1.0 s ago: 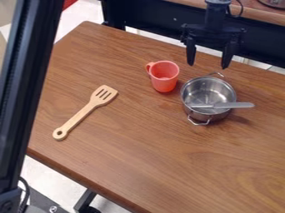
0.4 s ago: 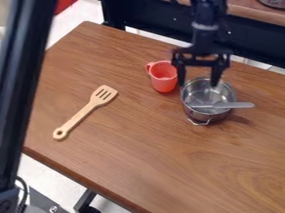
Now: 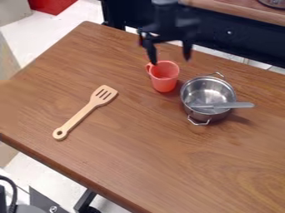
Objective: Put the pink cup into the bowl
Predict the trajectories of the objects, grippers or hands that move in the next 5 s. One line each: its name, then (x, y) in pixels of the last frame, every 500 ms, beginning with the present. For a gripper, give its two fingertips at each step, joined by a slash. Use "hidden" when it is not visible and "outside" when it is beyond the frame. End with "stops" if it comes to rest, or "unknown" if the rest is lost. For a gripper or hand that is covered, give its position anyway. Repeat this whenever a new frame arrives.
pink cup: (163, 76) (163, 76) (163, 76) (163, 76) (163, 76) (162, 75) (161, 74) (160, 76) (161, 75) (165, 63) (181, 54)
black robot gripper: (155, 64)/(187, 60) (147, 58)/(175, 48) (149, 57)/(173, 47) (136, 69)/(158, 57) (140, 71)/(162, 59) (143, 74)/(163, 63) (145, 78)/(164, 68) (143, 86)/(160, 76) (148, 83)/(157, 76) (153, 72)/(159, 66) (166, 63)/(173, 57)

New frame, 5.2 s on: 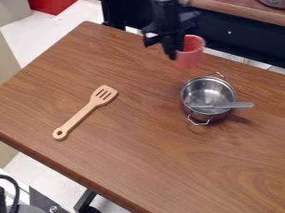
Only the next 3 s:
pink cup: (189, 51) (219, 80) (216, 84) (214, 90) (212, 94) stops
gray table knife: (223, 105) (223, 106) (223, 106) (222, 109) (220, 111) stops
black robot gripper: (173, 60)/(180, 54) (202, 86)/(210, 82) (200, 88)/(209, 84) (192, 91)/(210, 86) (177, 84)/(206, 78) (146, 72)/(177, 65) (110, 63)/(140, 57)

